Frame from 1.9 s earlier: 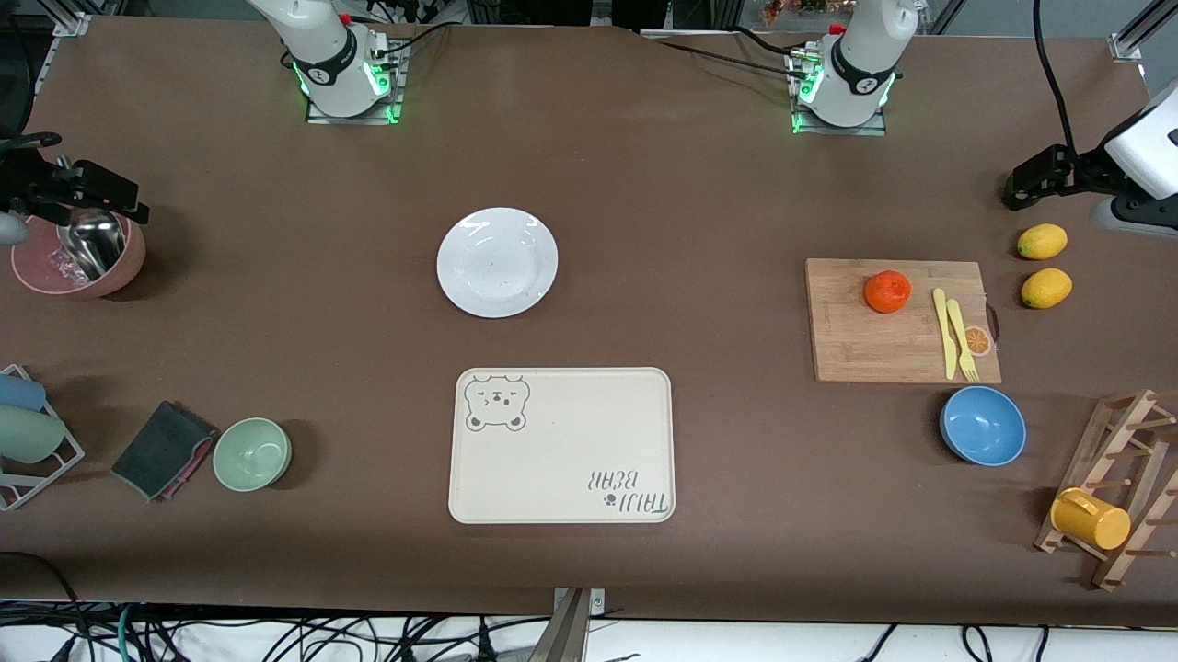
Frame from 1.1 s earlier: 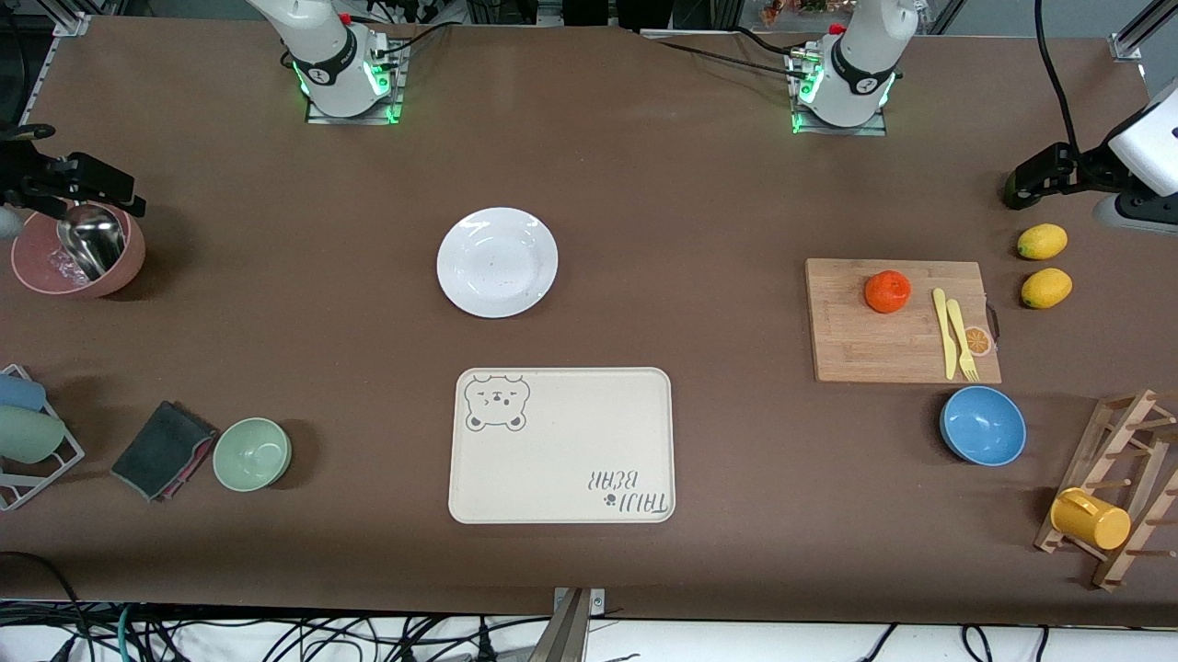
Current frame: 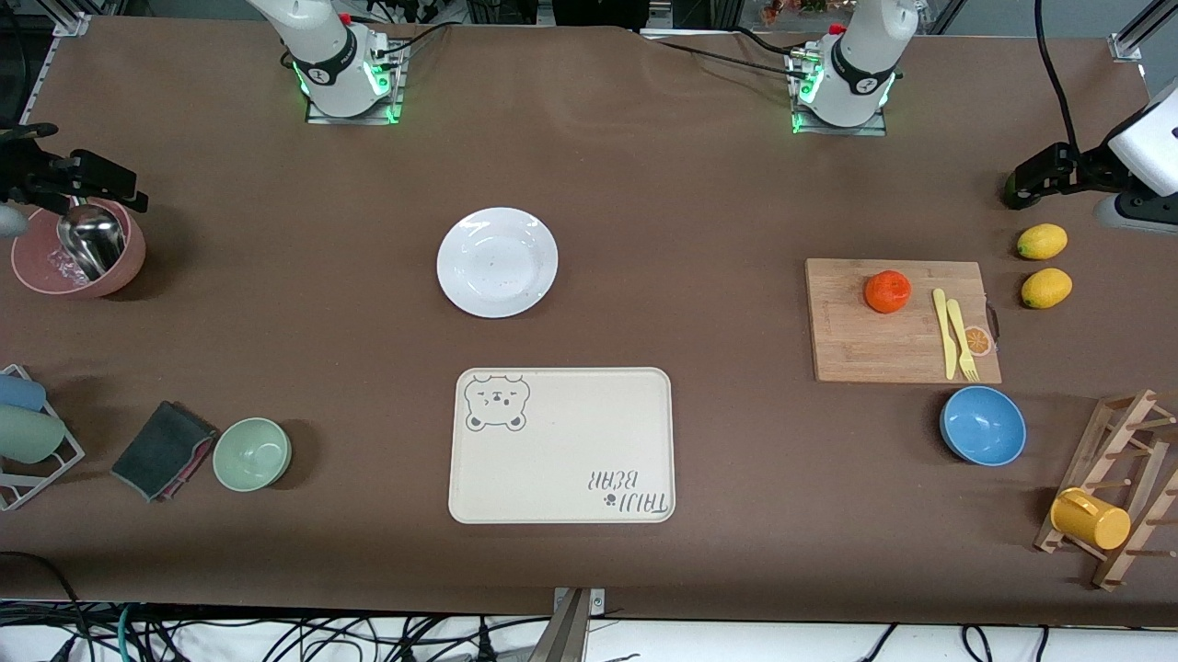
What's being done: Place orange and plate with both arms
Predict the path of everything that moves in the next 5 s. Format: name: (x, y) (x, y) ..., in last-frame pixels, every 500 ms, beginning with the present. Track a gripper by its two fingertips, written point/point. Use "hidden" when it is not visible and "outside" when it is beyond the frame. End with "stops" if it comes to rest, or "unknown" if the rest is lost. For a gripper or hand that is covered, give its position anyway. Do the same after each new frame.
robot's left gripper: (1018, 203)/(1095, 214) (1017, 203)/(1095, 214) (1017, 203)/(1095, 214) (1017, 203)/(1095, 214) (1017, 203)/(1095, 214) (1017, 203)/(1095, 214) (1017, 203)/(1095, 214) (1016, 201)/(1093, 212) (1009, 198)/(1085, 209) (1006, 200)/(1081, 211) (930, 272)/(990, 283)

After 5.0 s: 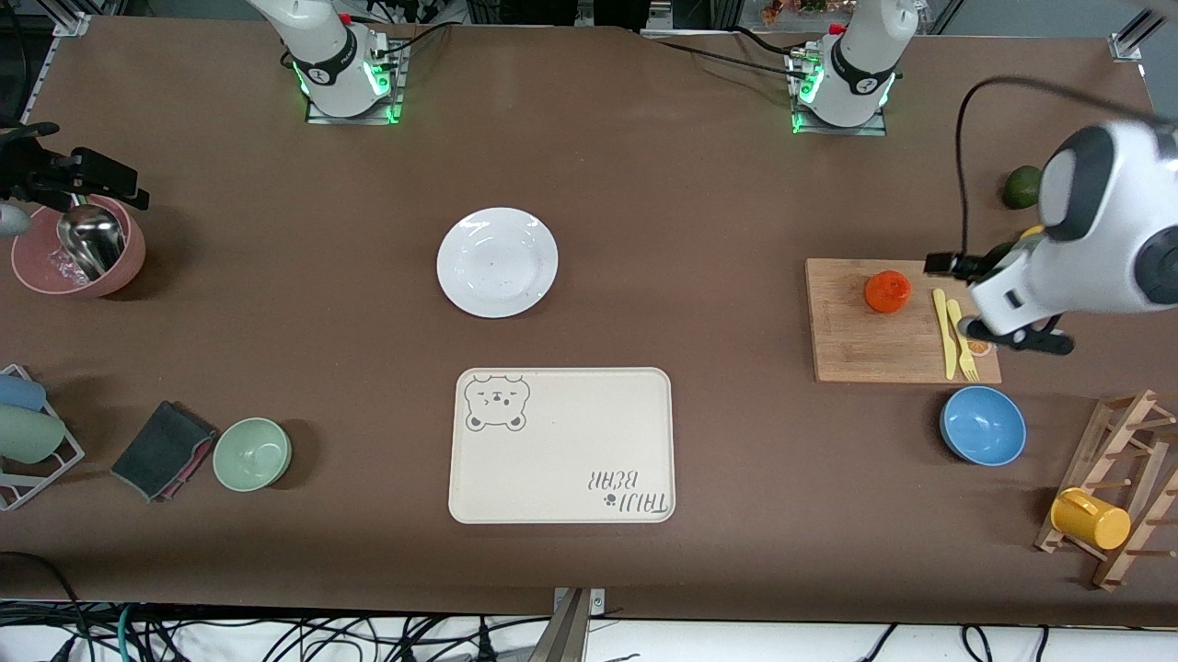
orange: (887, 291) (887, 291) (887, 291) (846, 287) (782, 282) hidden hidden hidden hidden (517, 252) (517, 252)
robot's left gripper: (935, 265)/(996, 276) (900, 296)/(953, 304) (873, 289)/(921, 292) (865, 288)/(900, 289) (812, 290)/(848, 291) (628, 252)/(666, 246) (509, 224)/(544, 218) (499, 237)/(538, 230) (502, 252)/(548, 242) (633, 289)/(685, 272) (827, 325)/(881, 323)
robot's right gripper: (72, 205)/(143, 202) (72, 205)/(143, 202) (72, 205)/(143, 202) (72, 205)/(143, 202) (72, 205)/(143, 202) (73, 205)/(144, 202) (74, 205)/(144, 202) (73, 205)/(144, 202) (72, 205)/(142, 202) (82, 210)/(151, 206) (189, 253)/(245, 243)

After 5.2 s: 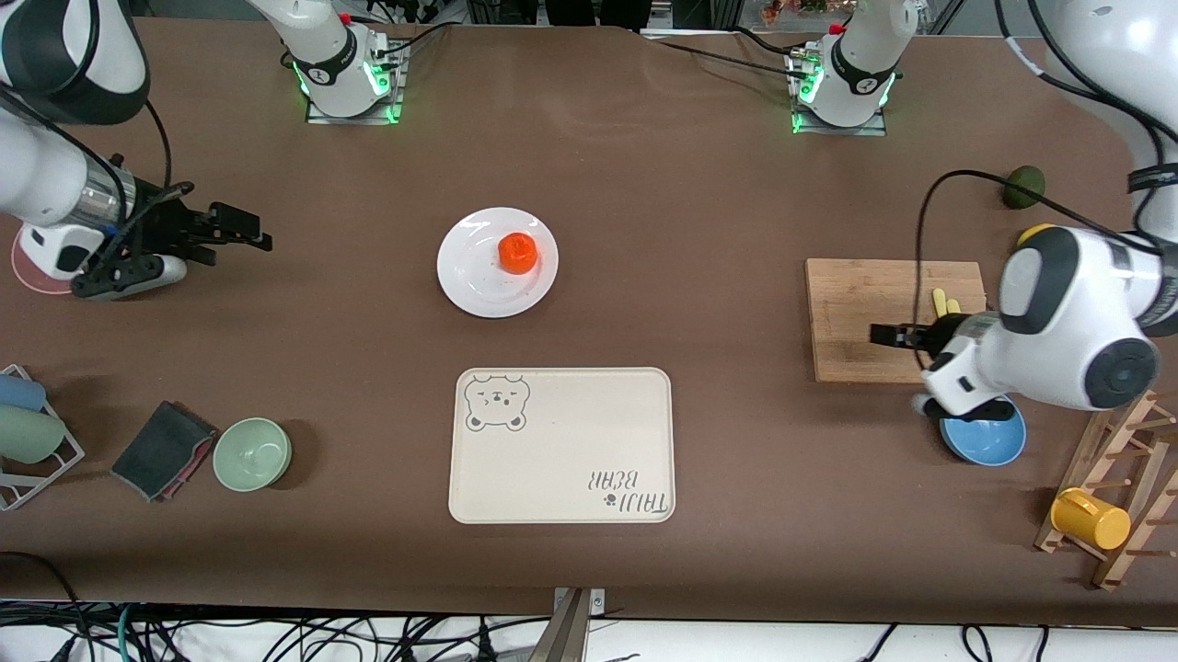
robot's left gripper: (875, 328)/(929, 332) (937, 299)/(995, 309) (992, 271)/(1062, 278) (1001, 262)/(1074, 268) (986, 237)/(1055, 245) (982, 233)/(1049, 241) (980, 234)/(1048, 242) stops
robot's right gripper: (217, 259)/(268, 245) (313, 279)/(338, 261) (370, 275)/(389, 254) (414, 282)/(436, 262) (426, 283)/(442, 268) (429, 278)/(442, 266) (432, 277)/(443, 268) (442, 278)/(451, 270) (447, 276)/(454, 271) stops

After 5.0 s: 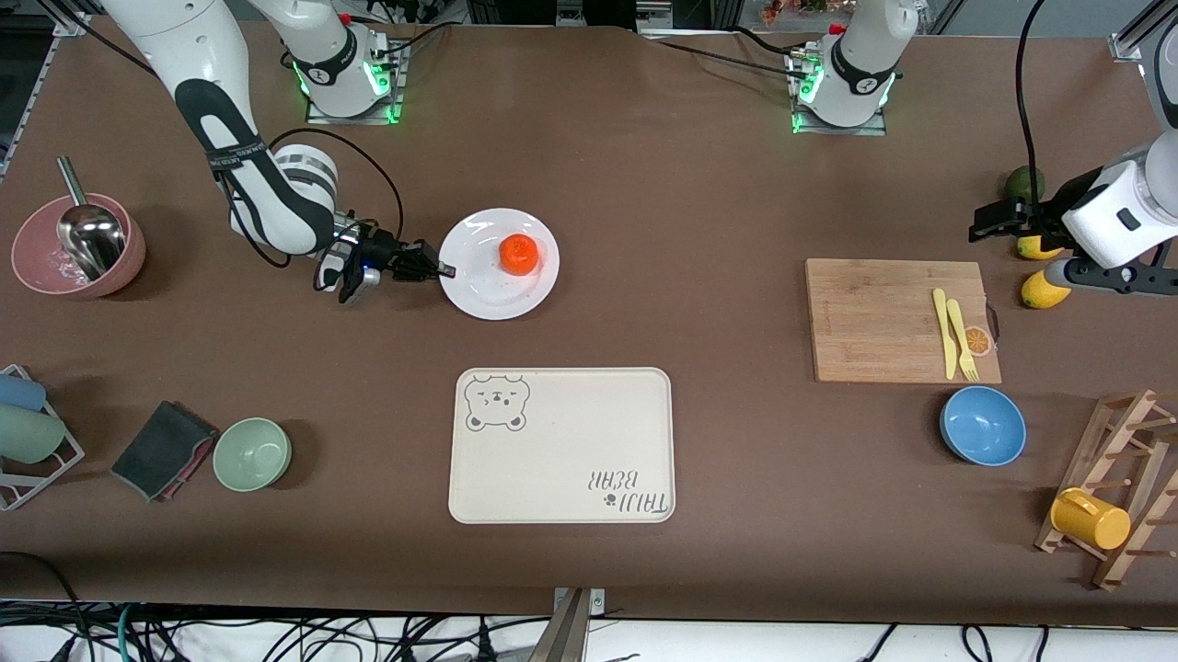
orange: (519, 254) (519, 296) (524, 367) (533, 420) (546, 431) stops
white plate: (499, 263) (495, 302) (498, 369) (506, 418) (521, 429) stops
robot's right gripper: (453, 274)/(454, 273) (447, 301)/(448, 301) (442, 359)/(442, 359) (461, 413)/(462, 413) (471, 419)/(472, 419) (437, 427)/(451, 425) (330, 373)/(360, 363) (184, 297)/(238, 282) (107, 241)/(175, 229) (90, 228)/(160, 217) (64, 214)/(137, 205)

